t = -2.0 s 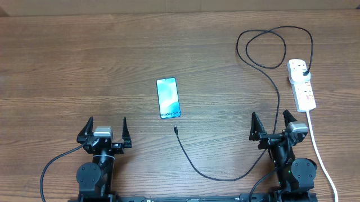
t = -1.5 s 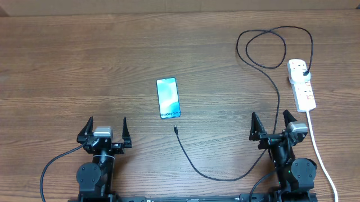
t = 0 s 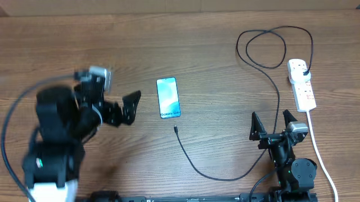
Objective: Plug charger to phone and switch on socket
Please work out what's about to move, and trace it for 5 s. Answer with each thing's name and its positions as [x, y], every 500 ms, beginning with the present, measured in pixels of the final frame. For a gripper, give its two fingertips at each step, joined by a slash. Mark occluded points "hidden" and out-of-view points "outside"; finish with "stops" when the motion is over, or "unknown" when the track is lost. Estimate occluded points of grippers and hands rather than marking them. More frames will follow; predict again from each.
robot's left gripper: [108, 84]/[139, 92] [142, 83]/[159, 86] [160, 89]/[160, 89] [174, 101]/[176, 101] [170, 103]/[175, 103] [172, 102]/[177, 102] [173, 108]/[177, 108] [169, 106]/[181, 106] [159, 99]/[184, 100] [158, 100]/[182, 98] [160, 104]/[184, 102]

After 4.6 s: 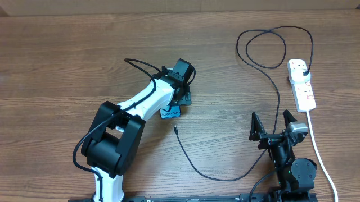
Galaxy smartphone with blue screen: [168, 98] [167, 98] [167, 98] [170, 103] [172, 107] stops
robot's left gripper: [158, 100]/[182, 98] [159, 104]/[184, 101] [154, 96]/[174, 92] [161, 106]/[177, 102] [161, 106]/[185, 102] [160, 108]/[184, 103] [160, 105]/[184, 101] [159, 104]/[182, 100] [158, 104]/[182, 100] [160, 104]/[179, 100] [159, 104]/[179, 100]

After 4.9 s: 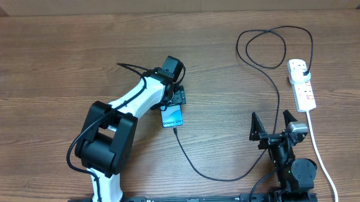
robot's right gripper: [255, 114]/[284, 112] [255, 114]/[283, 112] [255, 114]/[283, 112] [255, 114]/[284, 111] [255, 114]/[283, 111] [255, 114]/[283, 112] [255, 114]/[283, 112] [255, 114]/[284, 111] [254, 114]/[283, 111] [249, 118]/[277, 111] [254, 91]/[284, 86]

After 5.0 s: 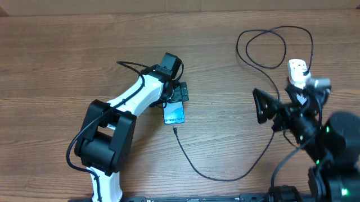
Galaxy smartphone with blue screen: [173, 103] [173, 104] [172, 105] [173, 105] [173, 105] [173, 105] [173, 105] [173, 105] [174, 109] [174, 112] [177, 113]
robot's left gripper: [159, 101]/[183, 97] [158, 104]/[183, 99] [161, 104]/[183, 101] [162, 104]/[182, 101] [163, 105]/[187, 101] [164, 105]/[184, 103] [165, 105]/[184, 103] [164, 105]/[187, 104] [166, 105]/[184, 104] [166, 111]/[183, 107] [171, 112]/[187, 107]
robot's right gripper: [254, 91]/[284, 86] [230, 94]/[249, 93] [215, 104]/[234, 110] [185, 118]/[204, 122] [183, 118]/[201, 123] [183, 117]/[201, 124] [181, 113]/[199, 120] [181, 113]/[199, 120] [181, 113]/[199, 120] [180, 111]/[197, 118] [175, 117]/[185, 121]

